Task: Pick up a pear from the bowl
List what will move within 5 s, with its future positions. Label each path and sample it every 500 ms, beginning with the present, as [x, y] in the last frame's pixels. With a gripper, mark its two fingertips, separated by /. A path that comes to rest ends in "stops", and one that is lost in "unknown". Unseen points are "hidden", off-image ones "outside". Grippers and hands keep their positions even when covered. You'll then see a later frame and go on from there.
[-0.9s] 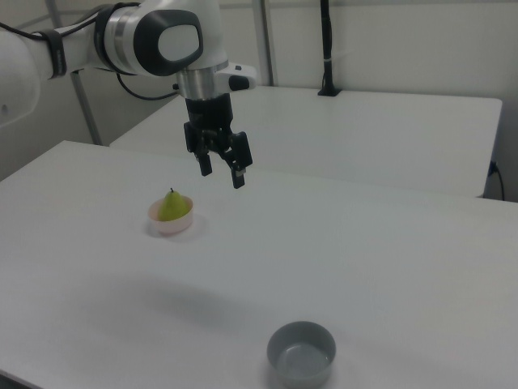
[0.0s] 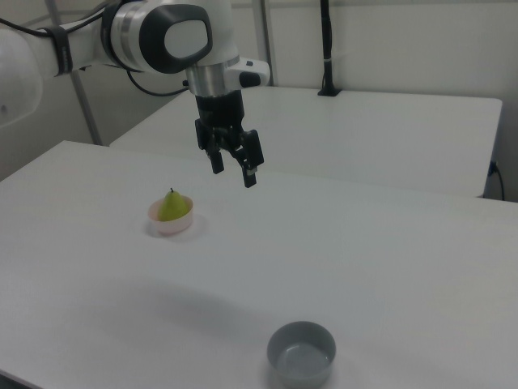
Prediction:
green pear: [173, 209] [173, 209] [173, 209] [173, 209] [173, 209] [173, 209] [173, 209] [173, 209] [172, 192] [170, 160] [209, 190]
gripper: [250, 185]/[221, 173] [239, 169]/[209, 160] [190, 155]/[161, 145] [189, 179]/[162, 169] [182, 202]/[156, 194] [180, 212]/[154, 205] [181, 213]/[155, 206] [181, 214]/[161, 209] [182, 209]/[162, 204] [180, 163]/[158, 158] [215, 192]/[189, 188]

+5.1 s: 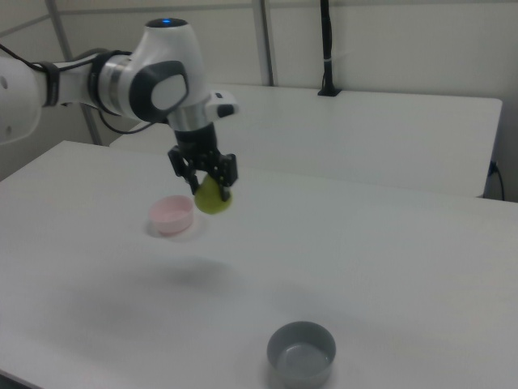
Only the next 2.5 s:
green pear: [213, 194] [215, 223] [220, 248] [224, 259] stops
gripper: [224, 198]/[197, 193] [224, 222]/[197, 218] [236, 255]/[209, 254] [241, 256]/[207, 255] [240, 218]/[205, 218] [221, 190]/[186, 189]

